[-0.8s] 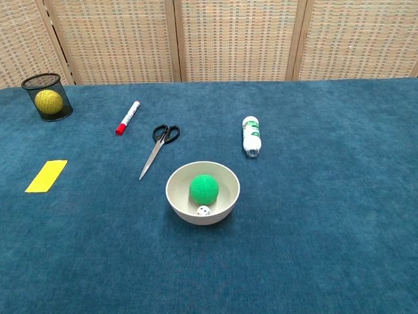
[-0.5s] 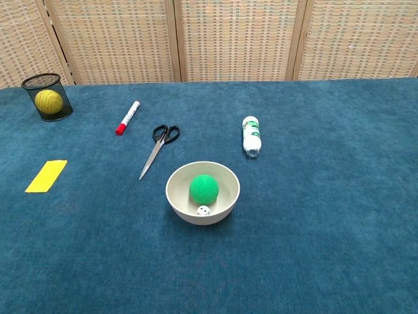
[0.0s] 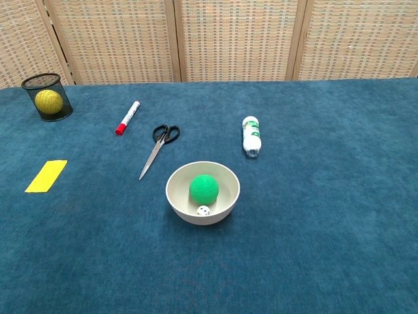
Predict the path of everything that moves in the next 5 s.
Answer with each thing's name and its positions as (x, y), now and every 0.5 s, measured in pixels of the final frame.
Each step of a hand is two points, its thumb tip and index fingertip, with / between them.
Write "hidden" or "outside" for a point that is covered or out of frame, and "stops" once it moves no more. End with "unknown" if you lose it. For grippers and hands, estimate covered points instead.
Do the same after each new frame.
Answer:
yellow tape strip: (46, 176) (46, 176) (46, 176) (47, 176) (48, 174) (49, 172) (48, 173) (48, 173) (48, 173) (49, 172) (49, 164)
robot hand: outside (10, 184)/(18, 162) (31, 196)/(38, 174) (35, 193)/(41, 173) (40, 188)/(45, 168) (40, 178)/(46, 157) (34, 179)/(42, 161) (35, 184)/(44, 173) (39, 187)/(44, 179) (40, 185)/(41, 180) (46, 162)/(48, 159)

